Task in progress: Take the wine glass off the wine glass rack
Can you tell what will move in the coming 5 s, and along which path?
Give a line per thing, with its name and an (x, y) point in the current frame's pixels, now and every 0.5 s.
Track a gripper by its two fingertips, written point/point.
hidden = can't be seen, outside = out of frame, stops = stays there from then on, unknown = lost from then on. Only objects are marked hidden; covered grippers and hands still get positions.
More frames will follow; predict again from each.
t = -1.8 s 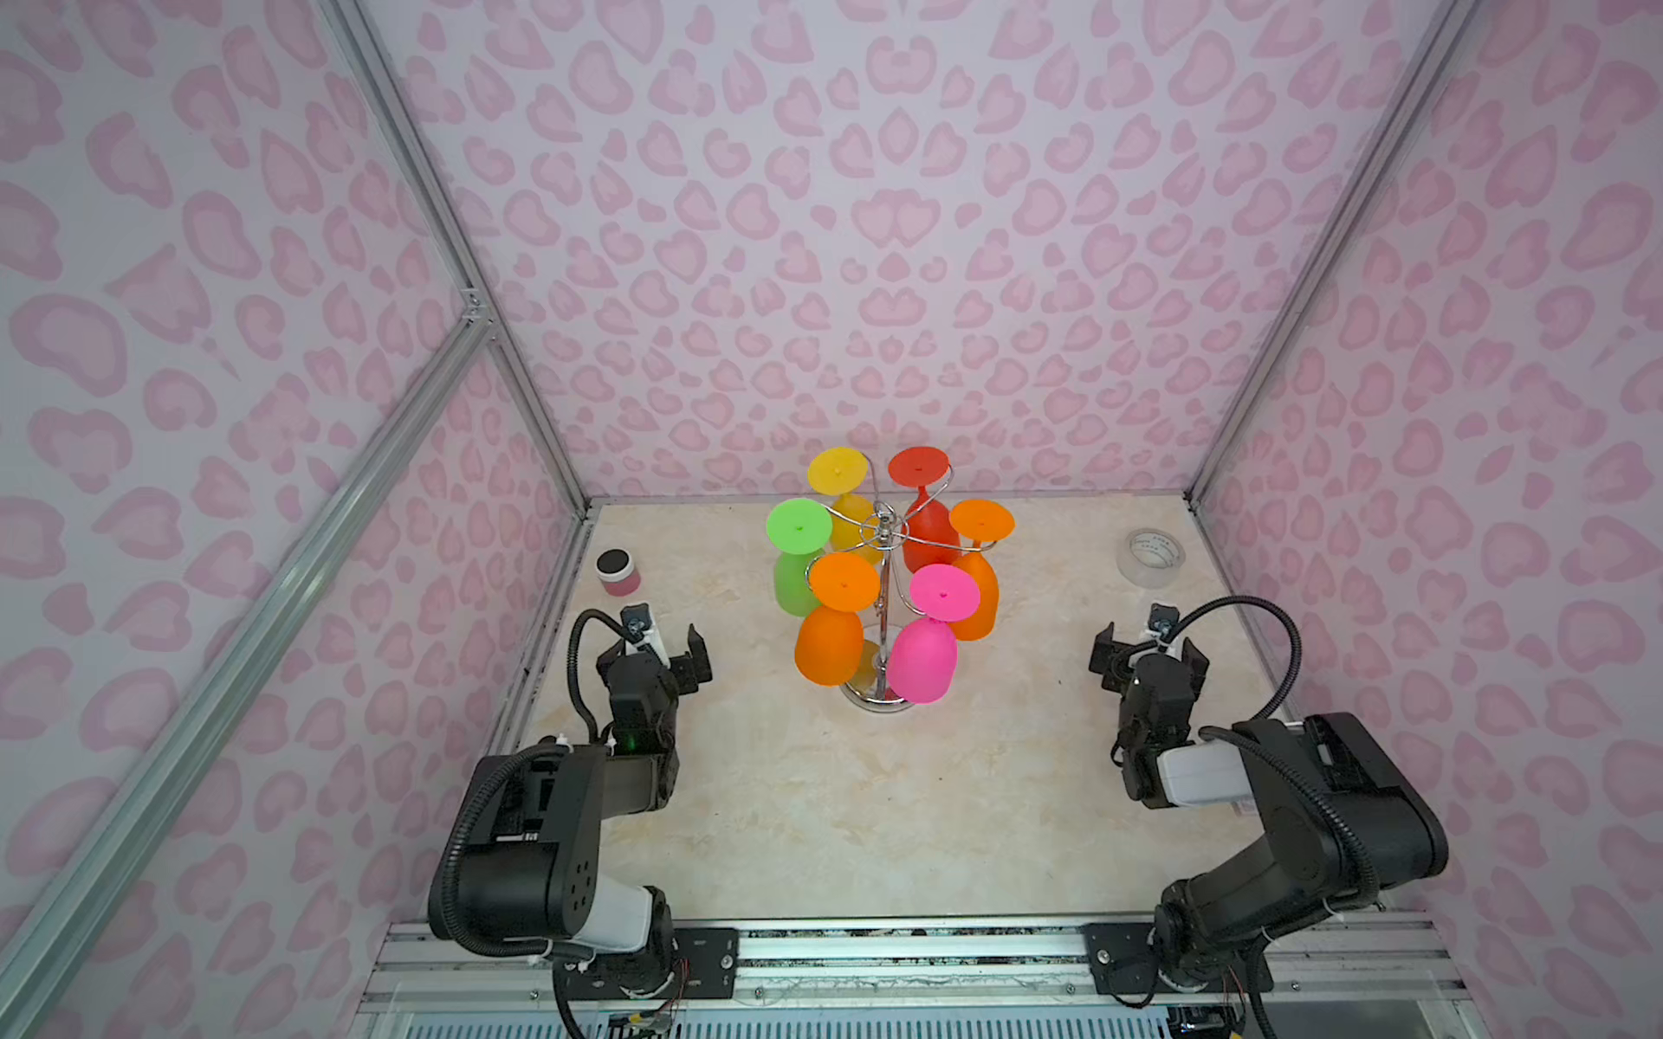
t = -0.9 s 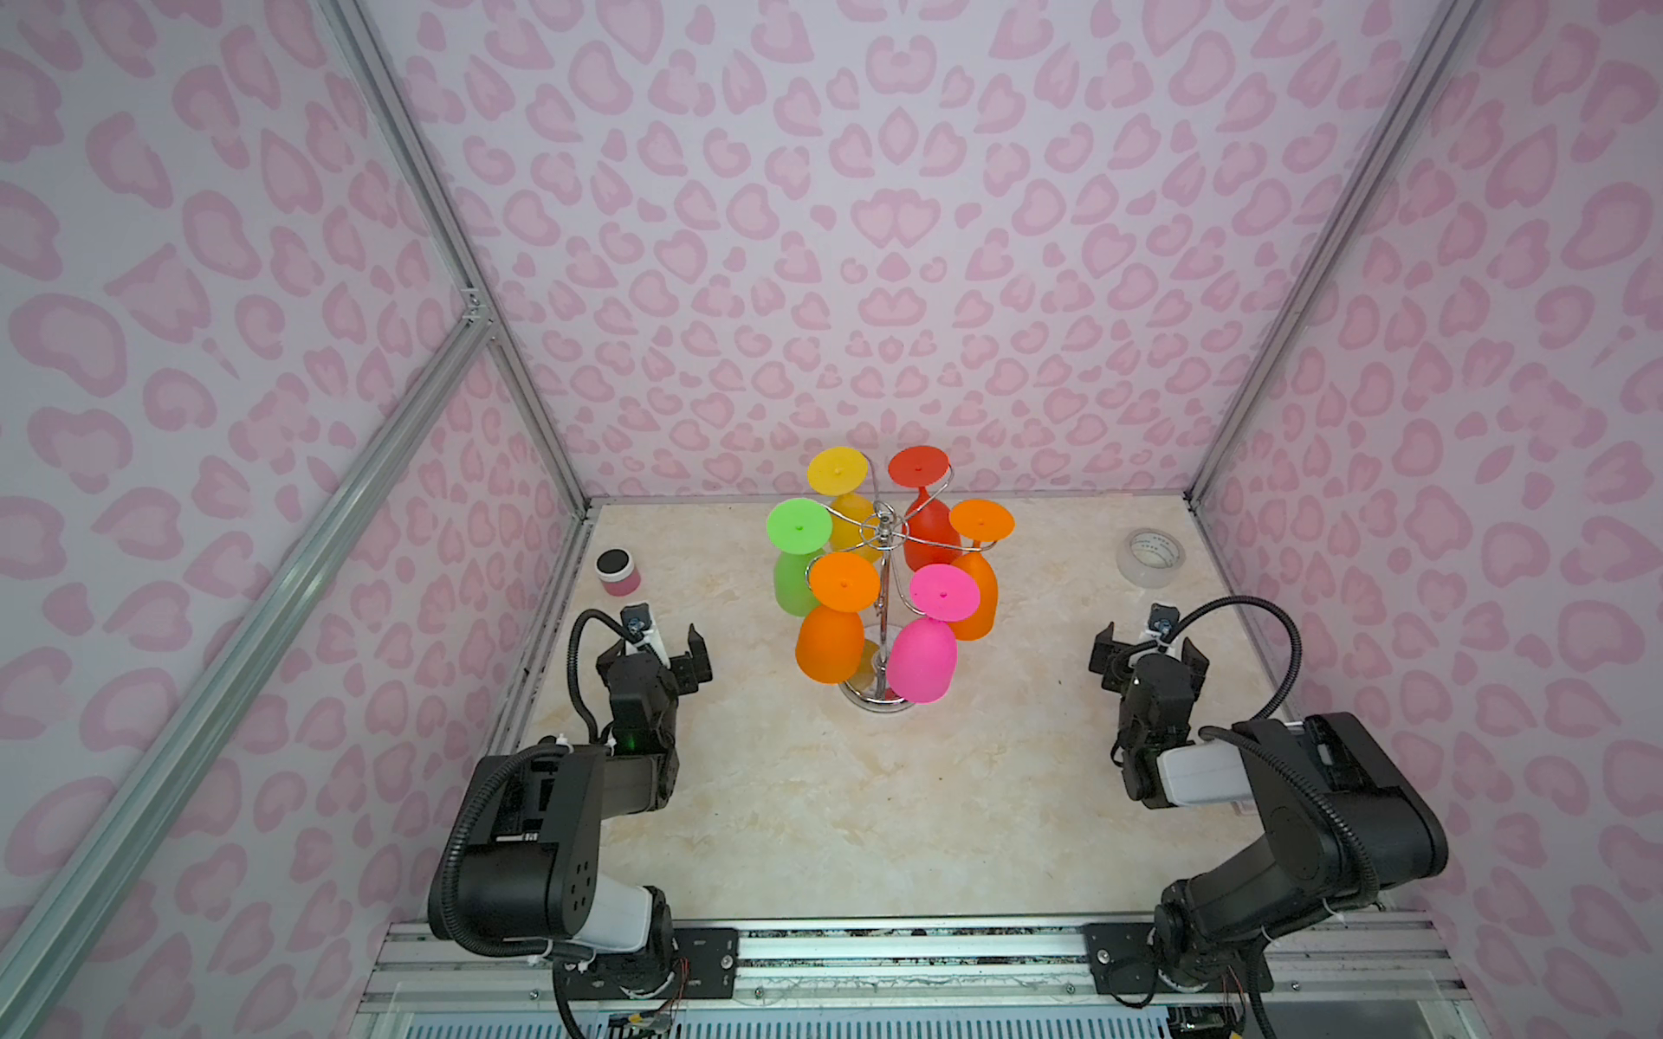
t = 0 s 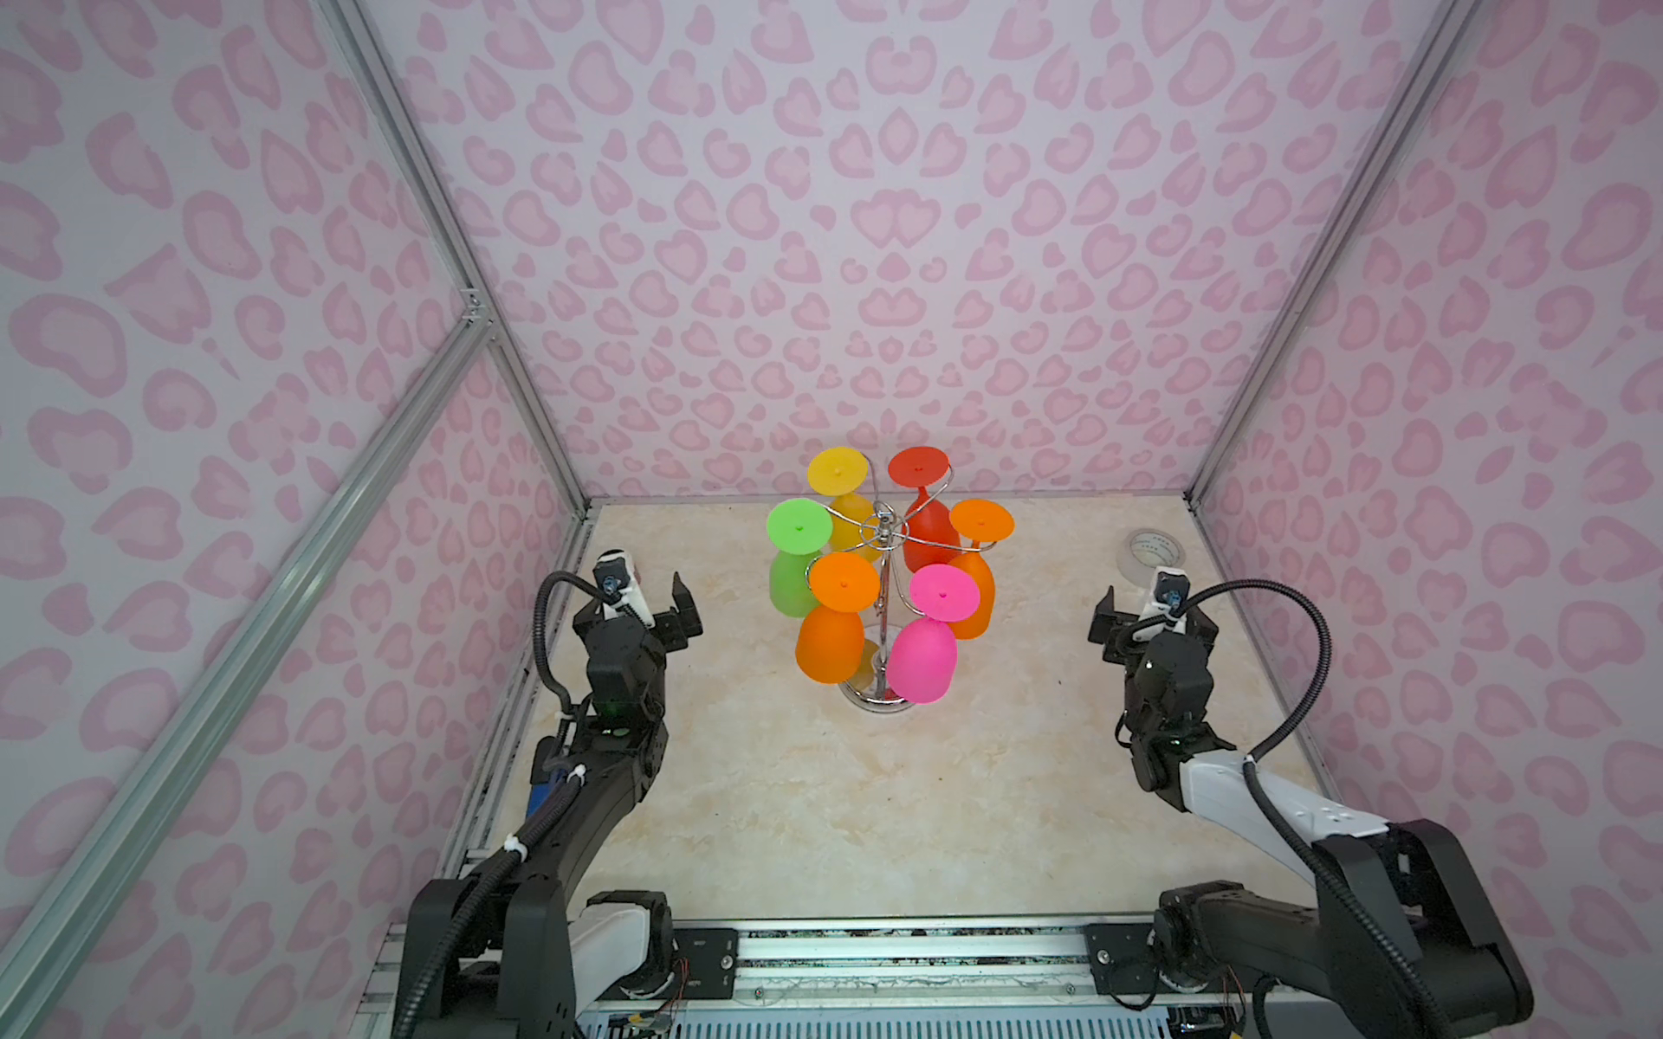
robot's left gripper: (607, 591)/(676, 576) (595, 554)/(663, 528) (640, 550)/(696, 532) (653, 550)/(706, 536) stops
robot's right gripper: (1113, 590)/(1185, 603) (1124, 520)/(1178, 539) (1042, 494)/(1074, 508) (997, 485)/(1027, 500) (992, 494)/(1021, 509) (955, 430)/(987, 442) (926, 442)/(961, 451) (911, 443)/(945, 451) (908, 448)/(938, 456) (913, 454)/(936, 460) (919, 458)/(934, 461)

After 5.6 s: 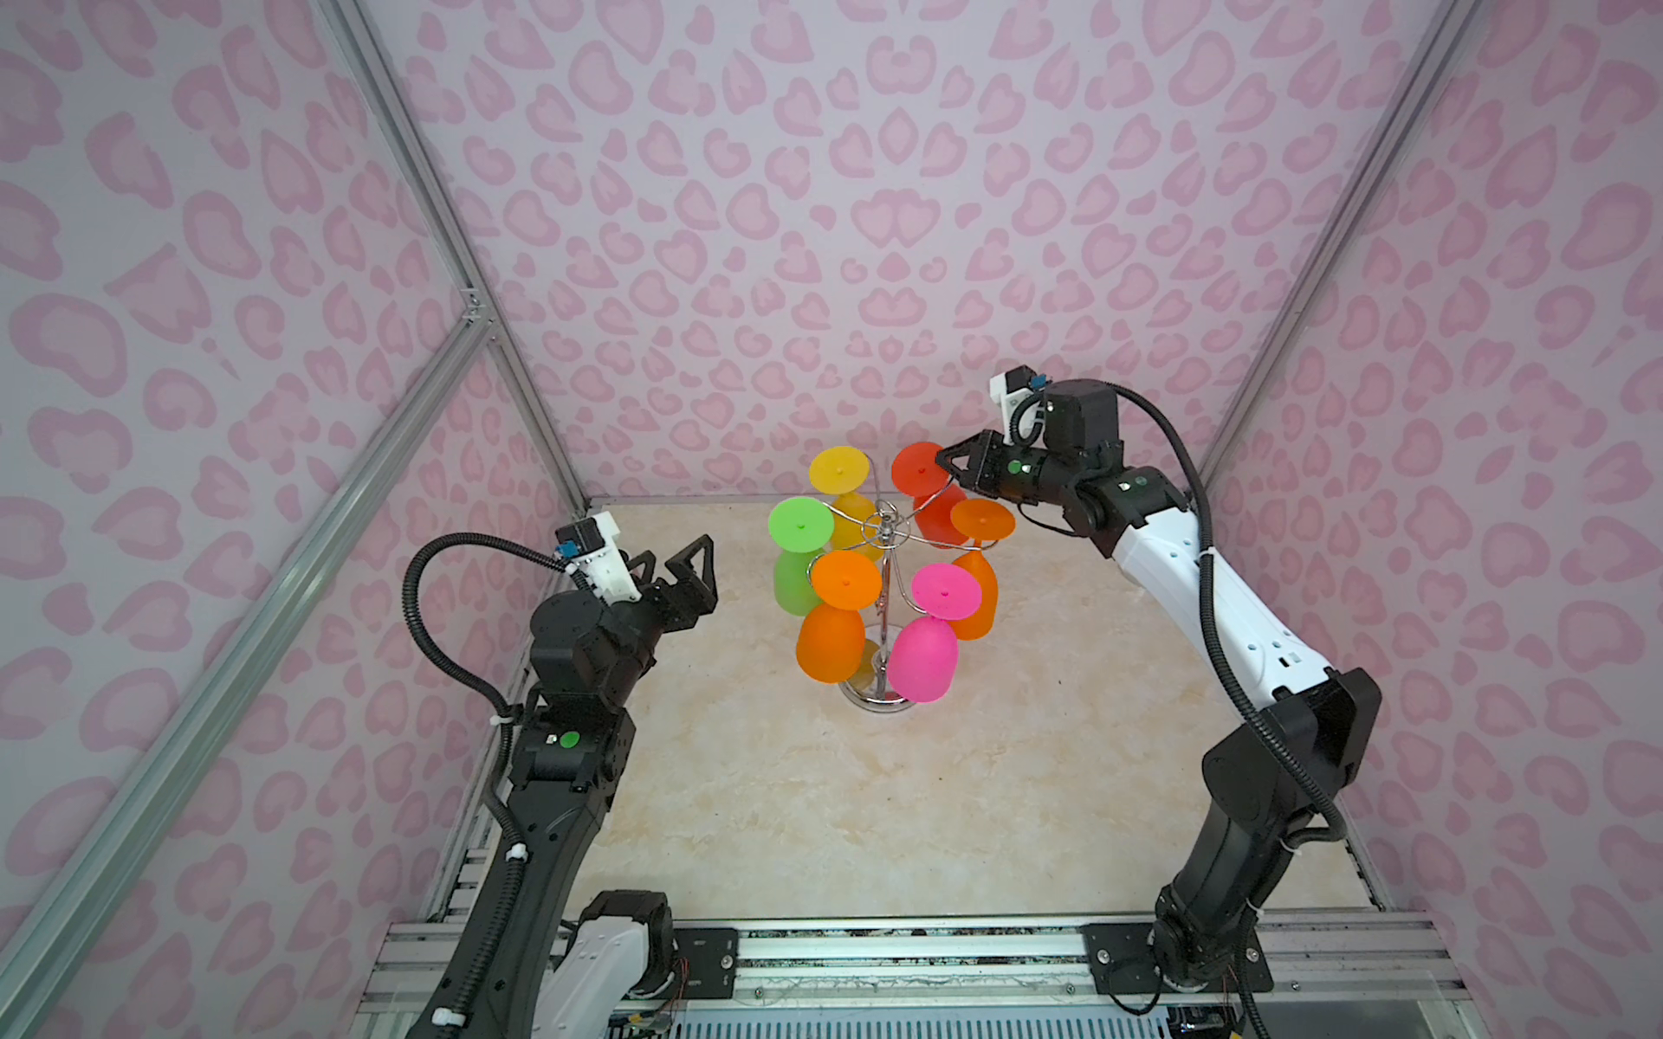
red wine glass: (935, 499) (935, 491) (930, 486) (933, 497) (931, 504) (910, 489) (905, 469) (950, 427) (1009, 379) (913, 396) (866, 411)
robot's left gripper: (653, 554)/(707, 540) (653, 554)/(707, 540) (653, 555)/(708, 541) (654, 555)/(708, 541) (654, 555)/(708, 541) (654, 555)/(708, 541) (653, 555)/(707, 541) (648, 552)/(704, 540) (680, 500)/(726, 501) (759, 471)/(789, 488) (781, 469)/(798, 488)
robot's right gripper: (938, 458)/(940, 459) (944, 446)/(944, 446) (946, 437)/(946, 437) (955, 446)/(956, 446) (946, 460)/(946, 460) (923, 447)/(923, 448) (918, 426)/(918, 426) (976, 382)/(976, 382) (1070, 354)/(1070, 354) (994, 372)/(993, 372) (934, 386)/(933, 386)

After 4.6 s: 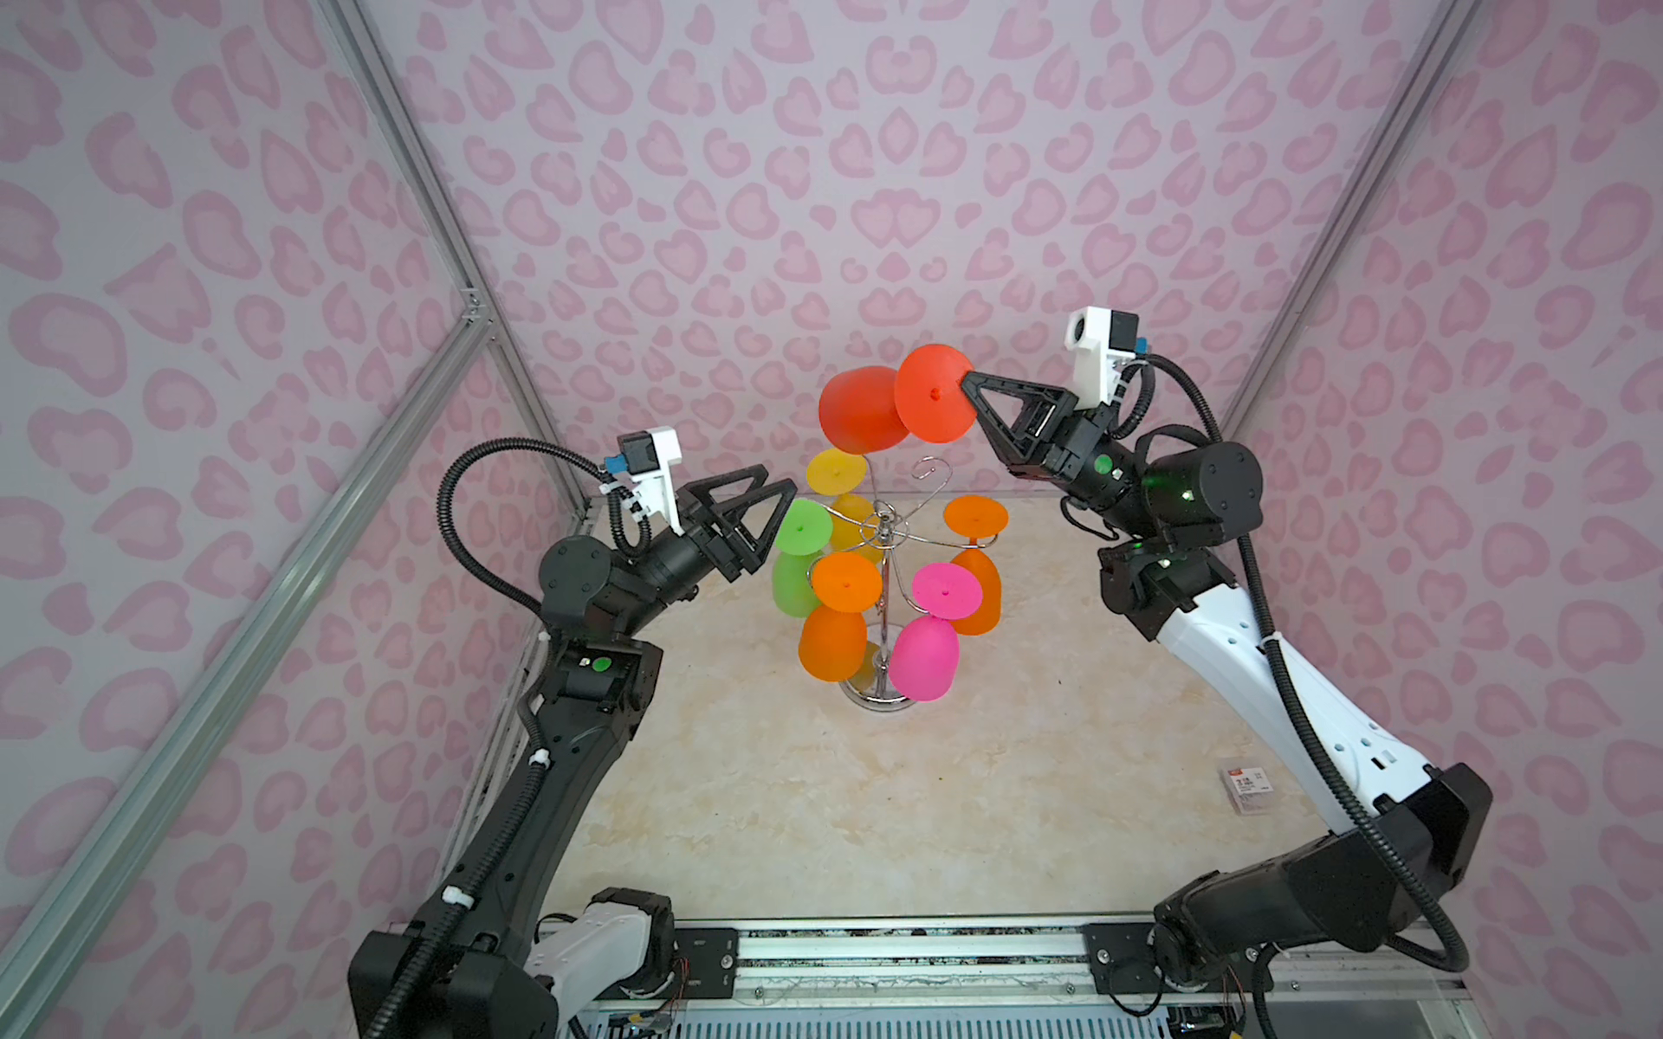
red wine glass: (886, 403) (861, 413) (836, 424) (838, 424) (837, 440) (839, 454) (874, 477) (927, 562) (924, 686) (901, 752) (882, 764)
robot's left gripper: (766, 471)/(793, 486) (783, 466)/(799, 488) (794, 462)/(803, 485) (795, 467)/(799, 484) (799, 473)/(800, 481) (801, 488)/(801, 489) (832, 515)/(832, 518) (902, 598)/(903, 600) (939, 723)/(940, 726) (913, 773)/(914, 776) (902, 785)/(903, 788)
robot's right gripper: (967, 379)/(966, 379) (930, 389)/(929, 389) (930, 392)/(929, 393) (951, 383)/(950, 383) (944, 394)/(944, 394) (952, 385)/(938, 392) (1045, 363)/(1016, 377) (1114, 423)/(1124, 438) (1131, 496)/(1147, 514) (1119, 508)/(1135, 527) (1116, 509)/(1133, 527)

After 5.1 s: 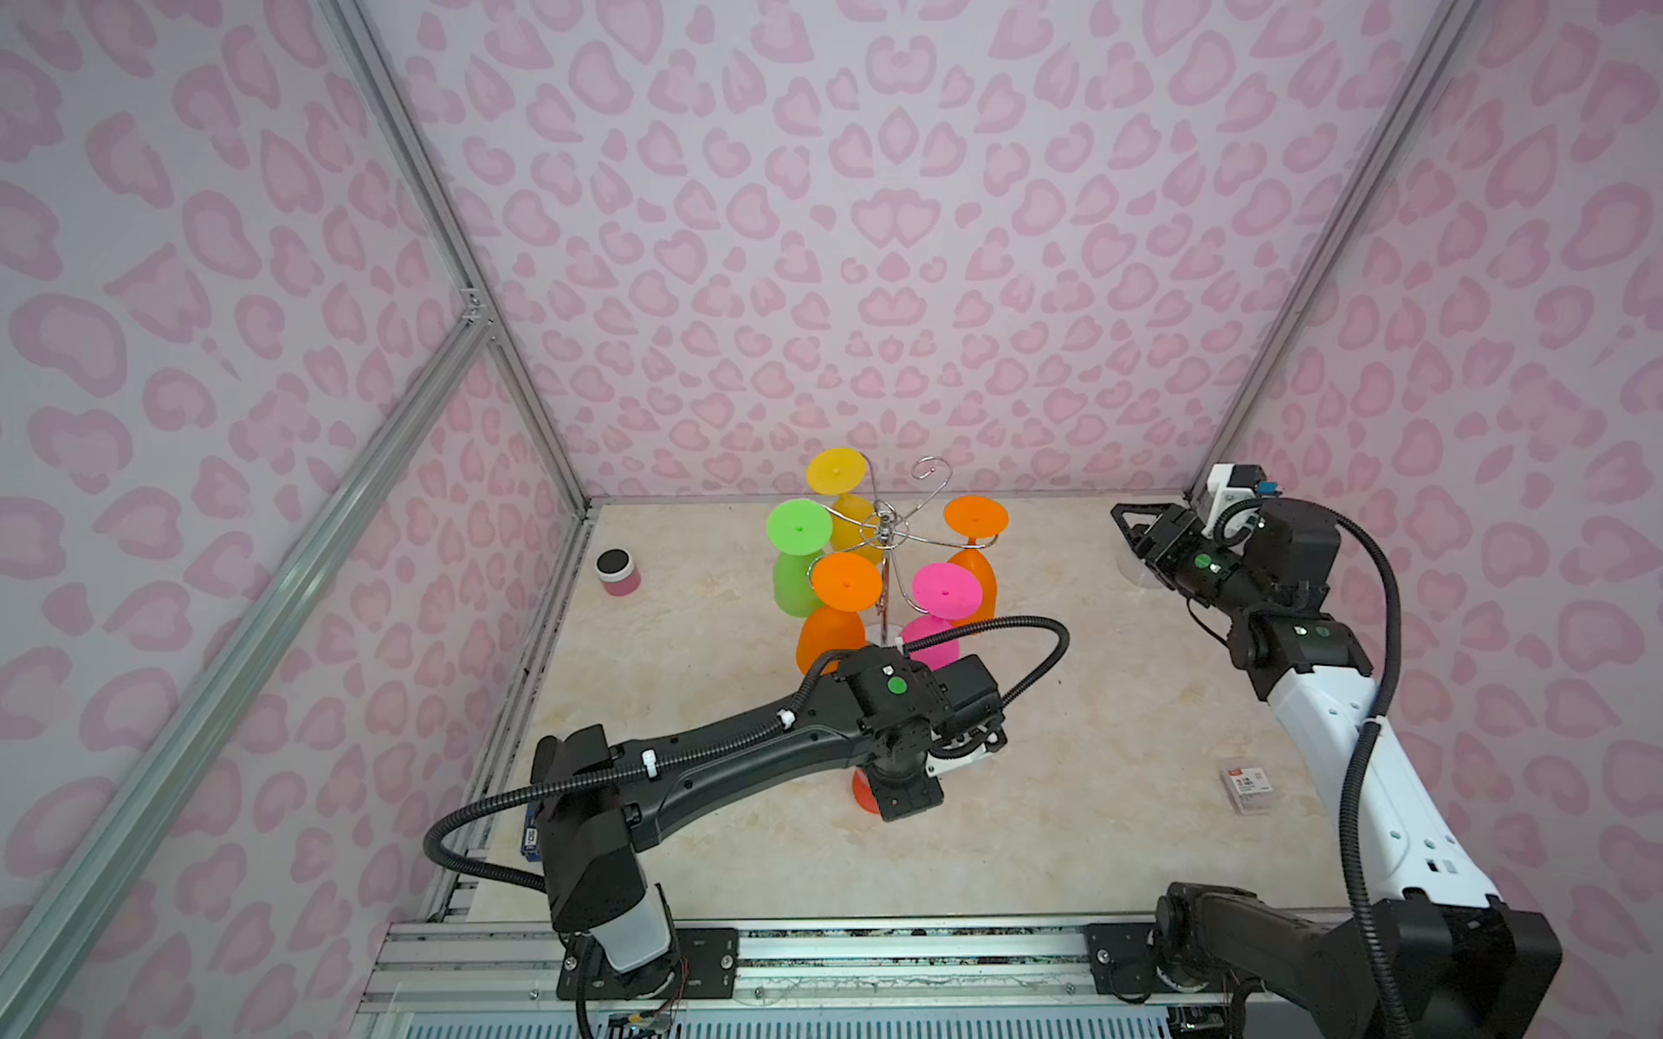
orange wine glass: (969, 571) (969, 571) (968, 571) (967, 571) (966, 568) (964, 564) (974, 547) (975, 535) (982, 541) (973, 556) (966, 543)
robot's left gripper: (901, 786)/(902, 789) (894, 781)/(902, 806) (887, 721)/(913, 783) (783, 609)/(841, 666) (717, 566)/(789, 598) (722, 569)/(792, 600) (727, 568)/(797, 599) stops
robot's right gripper: (1115, 509)/(1131, 527) (1115, 508)/(1131, 526) (1094, 499)/(1110, 516) (1012, 503)/(1028, 516) (979, 503)/(994, 515) (982, 500)/(985, 503) (991, 493)/(991, 493) (1007, 480)/(1007, 480) (1018, 487)/(1018, 488) (997, 507)/(998, 508) (974, 487)/(974, 488)

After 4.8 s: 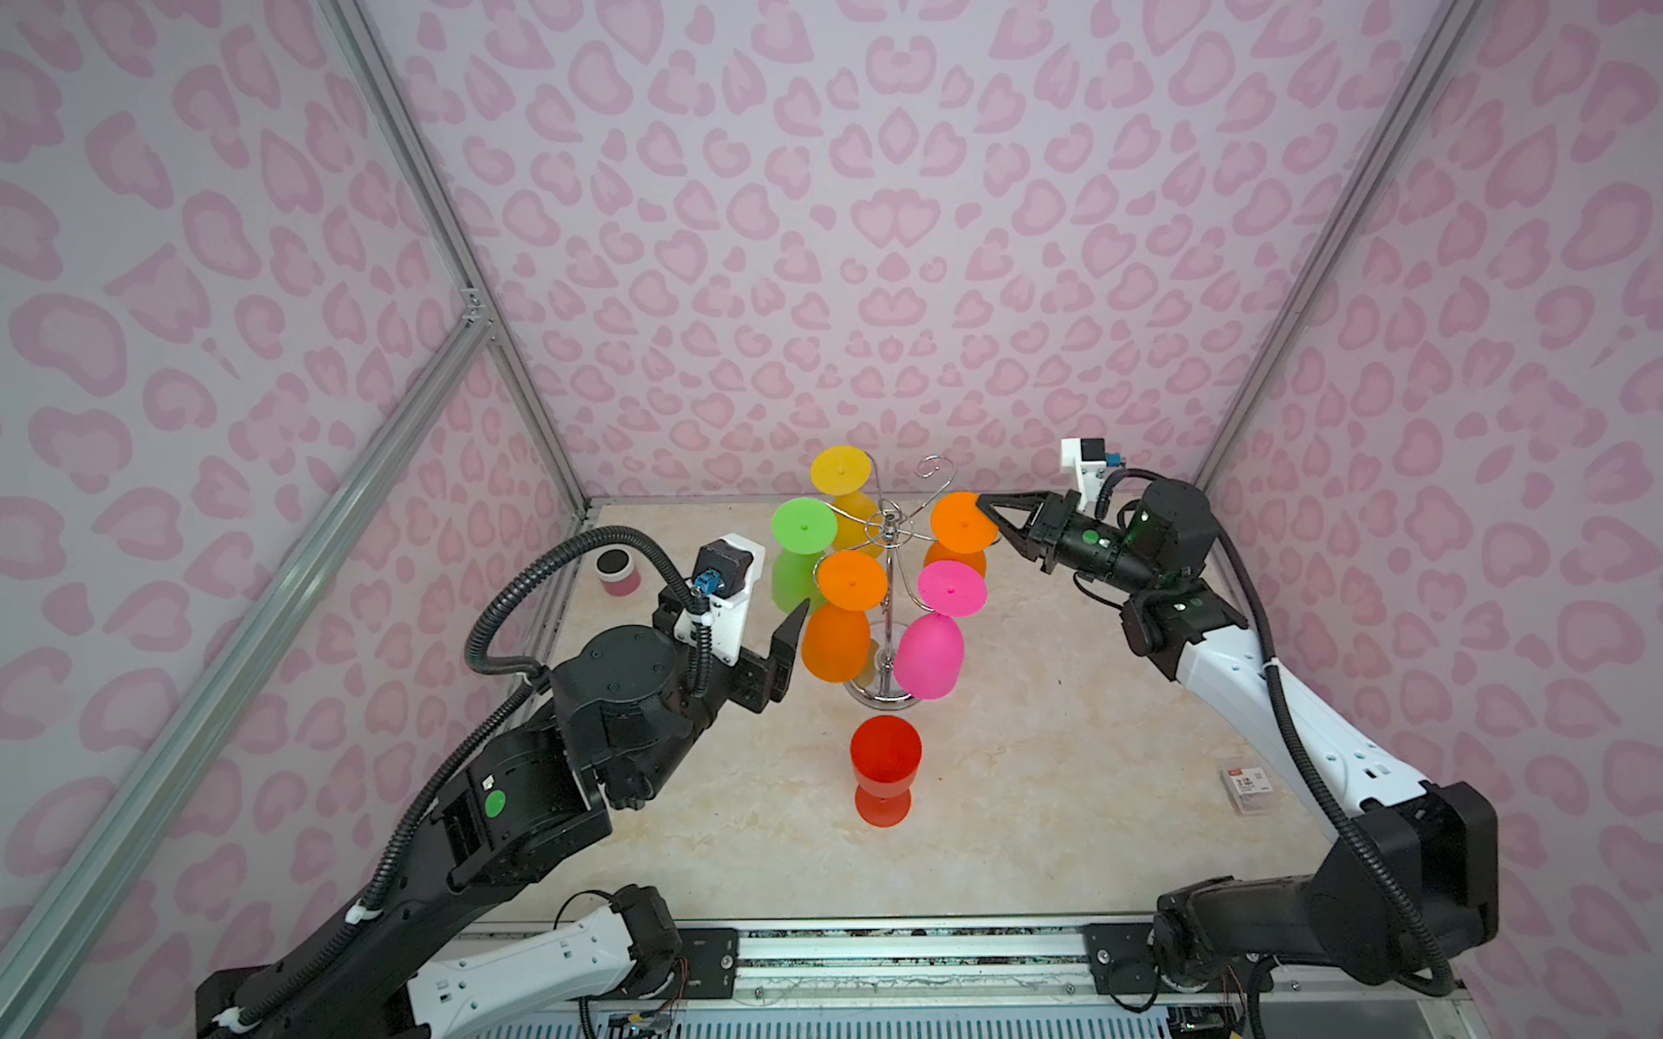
orange wine glass: (956, 553) (977, 531) (1032, 501) (1110, 454) (1007, 423) (952, 420) (917, 427) (906, 432) (902, 436) (910, 450) (938, 476)
robot's left gripper: (738, 569)/(806, 601) (736, 571)/(804, 603) (747, 575)/(808, 605) (802, 531)/(854, 563) (847, 487)/(871, 522) (841, 458)/(849, 479) (849, 453)/(850, 471) (847, 456)/(843, 468) (846, 462)/(844, 467) (849, 473)/(849, 474) (861, 500)/(860, 503)
robot's right gripper: (980, 500)/(980, 501) (984, 477)/(984, 477) (1058, 456)/(1058, 457) (1177, 420)/(1177, 420) (1091, 384)/(1090, 384) (1047, 390)/(1046, 390) (1016, 396)/(1015, 396) (1017, 386)/(1016, 386) (1016, 382)/(1015, 382) (1039, 375)/(1014, 381) (1099, 374)/(1066, 381)

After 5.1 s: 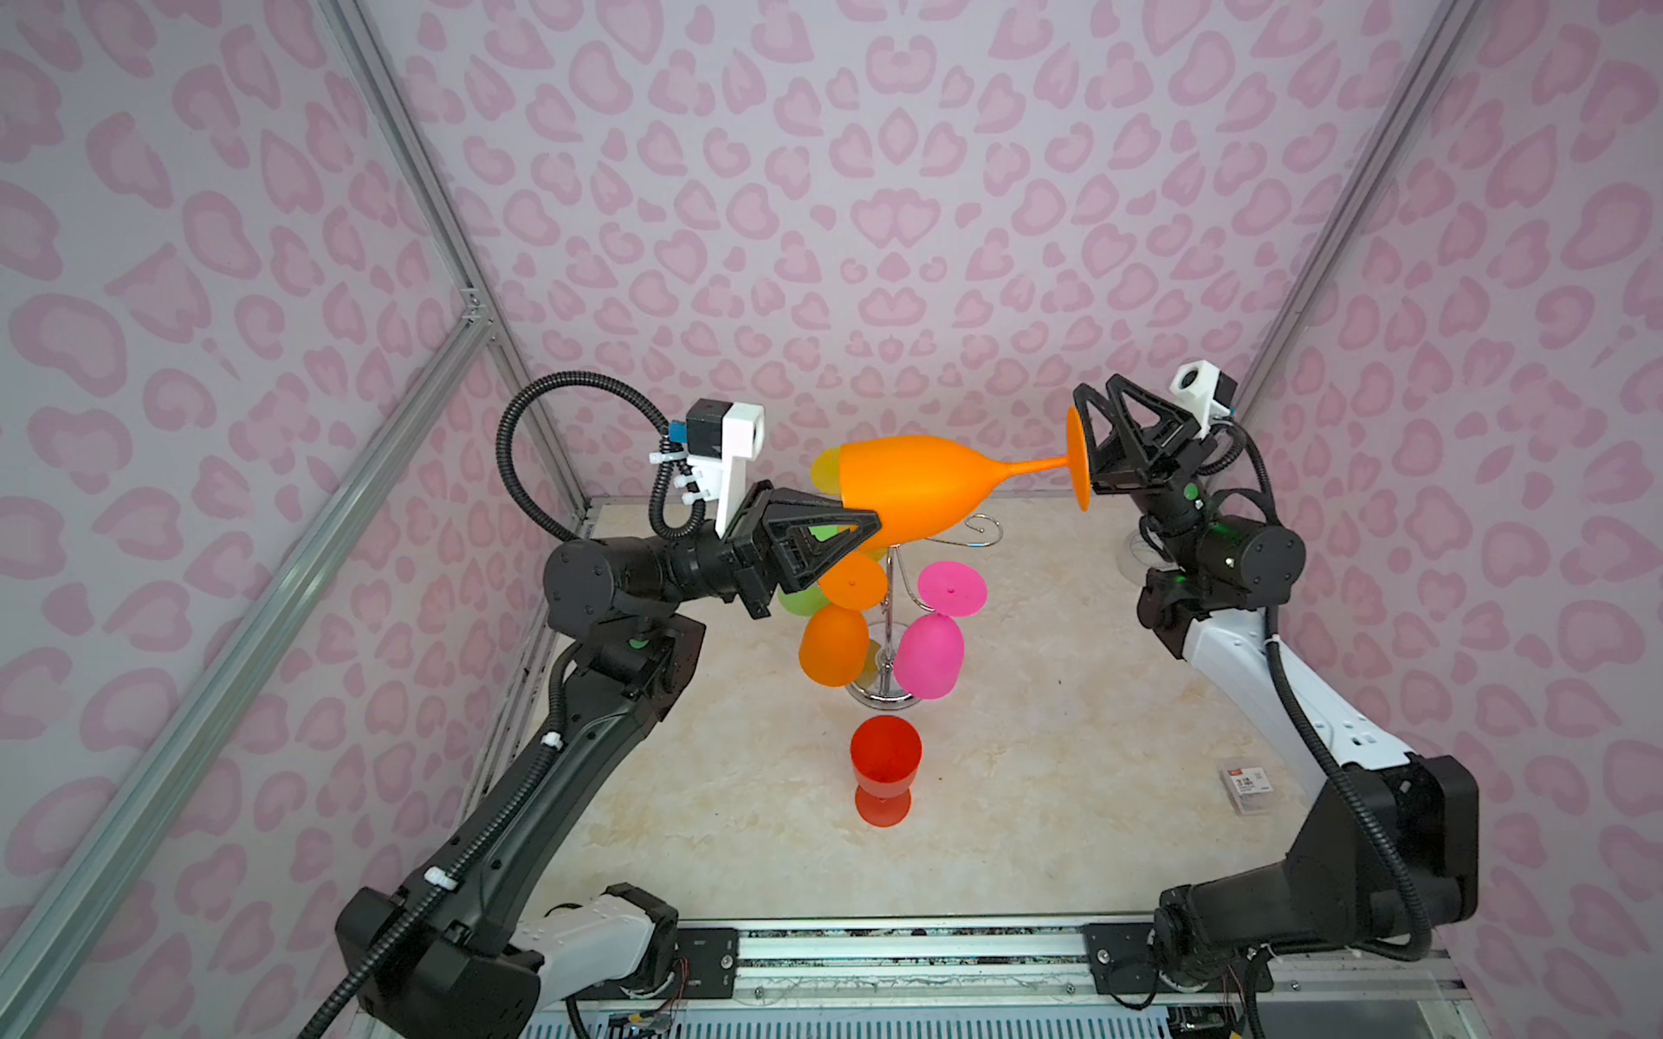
orange wine glass: (946, 483) (995, 585) (1006, 680) (1000, 740) (995, 748) stops
robot's left gripper: (877, 517)/(876, 520) (955, 613)/(956, 616) (991, 714)/(992, 717) (999, 751)/(999, 755) (1000, 766)/(1001, 769) (1001, 773)/(1002, 776) (998, 763)/(1006, 791) (1013, 682)/(1036, 742) (817, 533)/(881, 577) (749, 514)/(819, 543) (748, 514)/(817, 541)
robot's right gripper: (1113, 379)/(1083, 388) (1175, 435)/(1186, 452) (1197, 494)/(1212, 515) (1192, 506)/(1207, 528) (1190, 507)/(1204, 528) (1189, 507)/(1201, 529) (1187, 507)/(1199, 529) (1189, 502)/(1202, 524) (1053, 507)/(1070, 516) (971, 566)/(991, 570) (962, 573)/(974, 577)

